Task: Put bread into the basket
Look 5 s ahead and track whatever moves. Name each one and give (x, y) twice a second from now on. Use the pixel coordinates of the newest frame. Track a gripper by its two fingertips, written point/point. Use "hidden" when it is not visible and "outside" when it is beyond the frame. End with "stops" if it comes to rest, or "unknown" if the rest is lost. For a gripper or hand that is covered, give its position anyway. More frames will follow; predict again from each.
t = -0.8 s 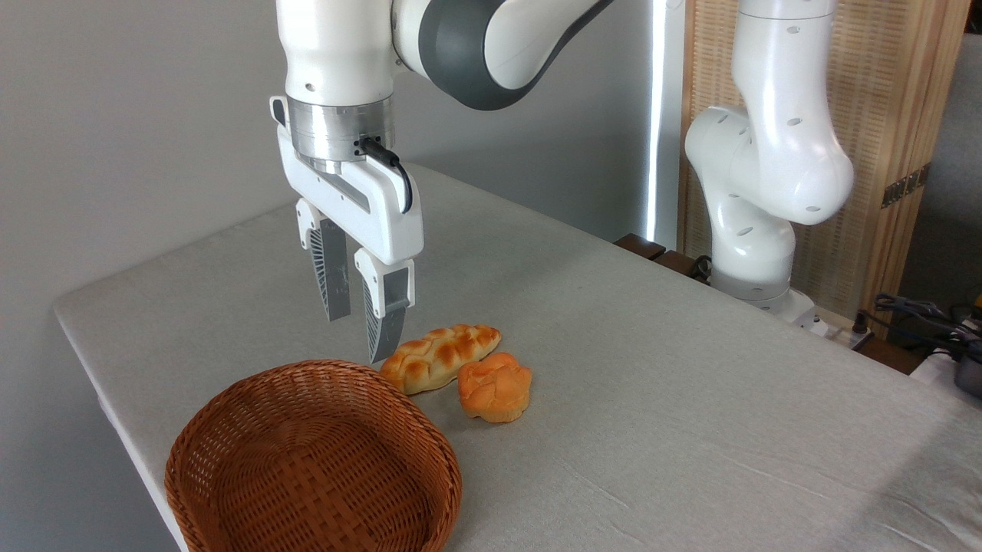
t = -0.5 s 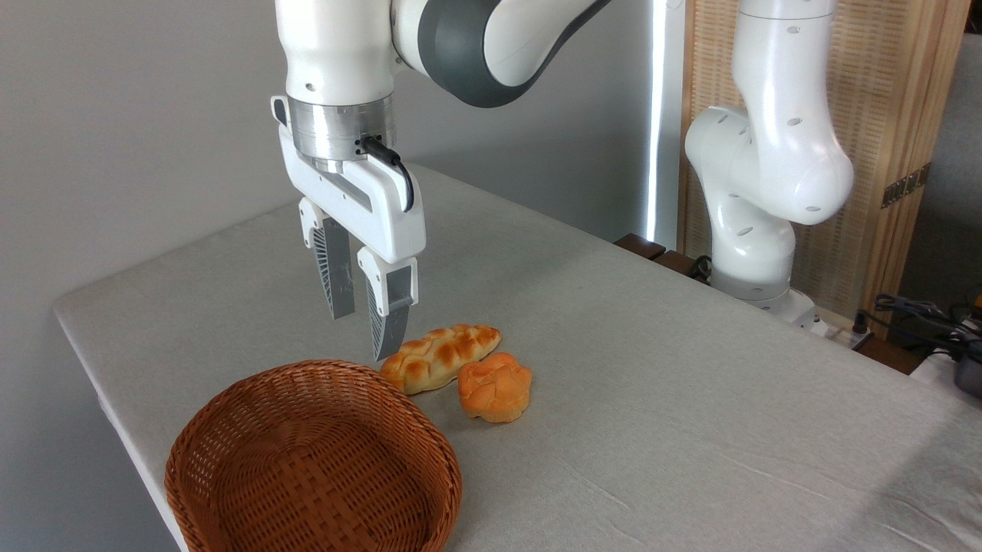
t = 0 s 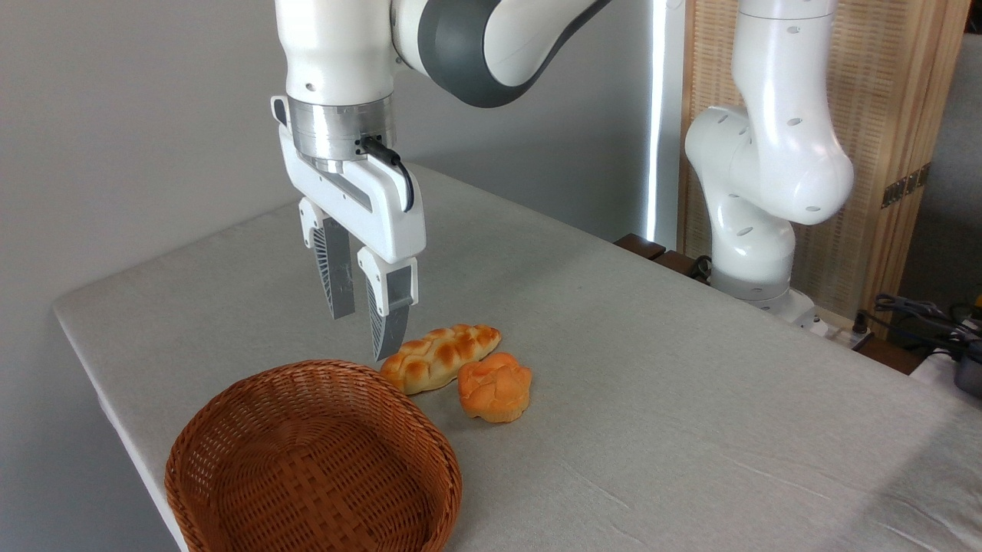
robot gripper: (344, 316)/(385, 357) (344, 316)/(385, 357) (344, 316)/(385, 357) (344, 316)/(385, 357) (345, 317)/(387, 358) (354, 320)/(397, 361) (397, 335)/(443, 376) (460, 355)/(505, 398) (475, 362)/(517, 407) (474, 370)/(510, 407) (472, 376)/(498, 402)

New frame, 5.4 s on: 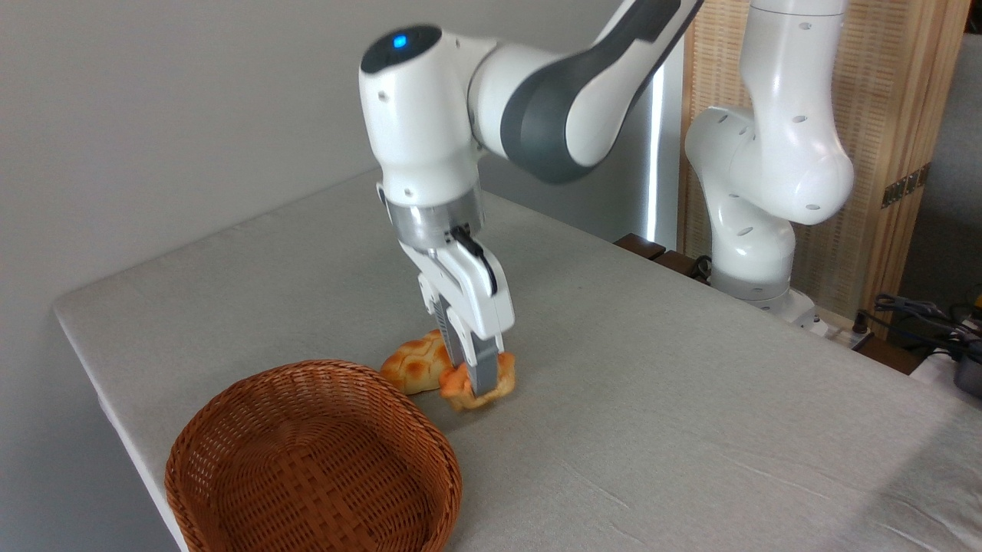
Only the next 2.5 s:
round orange bread roll: (477, 379) (402, 382) (350, 412) (336, 461) (331, 472) (331, 472)
robot gripper: (462, 366)/(485, 393) (388, 366)/(409, 397) (337, 391)/(357, 427) (322, 428)/(346, 472) (315, 390)/(349, 442) (315, 304)/(359, 352)

